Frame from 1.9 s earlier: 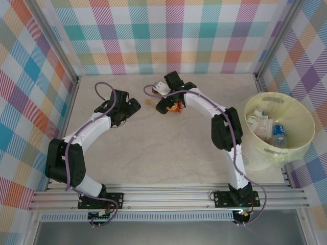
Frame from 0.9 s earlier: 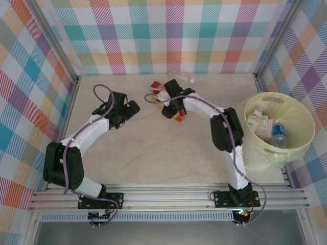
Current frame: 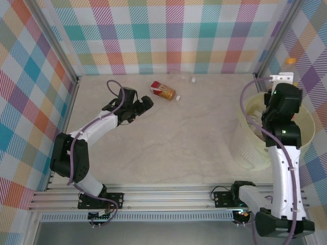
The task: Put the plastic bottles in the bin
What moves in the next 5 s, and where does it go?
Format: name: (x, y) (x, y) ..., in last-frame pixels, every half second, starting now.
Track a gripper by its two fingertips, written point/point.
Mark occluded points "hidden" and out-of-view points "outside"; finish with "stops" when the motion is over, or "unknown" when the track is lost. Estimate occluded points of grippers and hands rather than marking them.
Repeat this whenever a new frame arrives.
orange-label bottle with orange cap: (287, 88) (294, 116) (289, 121) (287, 124) stops
red-and-gold-label bottle: (165, 91) (165, 91) (165, 91) (165, 91) (165, 91) (165, 90) (165, 89) (187, 85) (231, 83) (269, 95) (268, 115)
robot's left gripper: (137, 114)/(150, 104) (137, 116)/(151, 106) (138, 113)/(152, 103) (137, 110)/(151, 101) (129, 116)/(143, 106) (125, 120)/(140, 109) (125, 120)/(140, 110) (143, 110)/(159, 105) (148, 108)/(164, 105) (148, 106)/(164, 103) (147, 106)/(164, 103)
robot's right gripper: (281, 90)/(295, 90) (287, 102)/(309, 104) (226, 85)/(248, 79) (177, 91)/(193, 83) (166, 92)/(177, 82) (163, 102)/(171, 91) (165, 102)/(171, 96) (177, 91)/(187, 84) (231, 93)/(246, 92) (256, 108)/(271, 110) (248, 102)/(275, 108)

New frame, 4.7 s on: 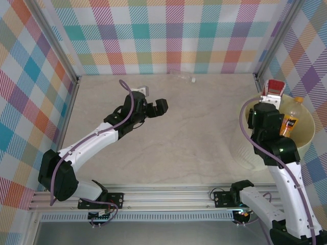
red-and-gold-label bottle: (271, 101) (267, 120) stops
clear bottle with white cap: (181, 77) (181, 77) (181, 77) (181, 77) (181, 77) (181, 77) (179, 82) (194, 83) (248, 90) (261, 108) (257, 114)
robot's left gripper: (148, 106)/(165, 103) (146, 106)/(163, 102) (136, 110)/(153, 103) (139, 111)/(153, 102) (138, 113)/(152, 104) (139, 114)/(153, 105) (139, 117)/(154, 108) (140, 109)/(154, 102) (140, 111)/(155, 105) (140, 112)/(155, 106) (133, 109)/(148, 103)
robot's right gripper: (259, 111)/(274, 113) (239, 95)/(264, 99) (182, 84)/(198, 81) (173, 81)/(186, 72) (175, 83)/(185, 71) (178, 78)/(183, 71) (171, 86)/(176, 79) (179, 87)/(187, 81) (235, 86)/(248, 84) (263, 98)/(278, 102) (242, 87)/(267, 91)

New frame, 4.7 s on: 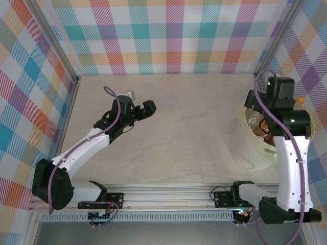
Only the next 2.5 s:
orange-label bottle with orange cap: (287, 124) (287, 124) (287, 124) (289, 124) (295, 124) (298, 124)
red-and-gold-label bottle: (269, 120) (269, 120) (269, 120) (271, 120) (276, 122) (279, 124)
clear bottle with white cap: (257, 114) (256, 114) (256, 114) (258, 113) (262, 116) (265, 118)
pale yellow lined bin: (273, 130) (273, 130) (273, 130) (275, 130) (279, 131) (283, 132)
robot's left gripper: (138, 111)/(153, 105) (123, 109)/(140, 103) (91, 122)/(110, 115) (98, 122)/(115, 118) (100, 124)/(117, 121) (100, 124)/(117, 121)
robot's right gripper: (255, 97)/(281, 103) (208, 91)/(229, 88) (190, 118)/(206, 115) (206, 117)/(223, 115) (210, 120)/(227, 118) (214, 120)/(230, 119)

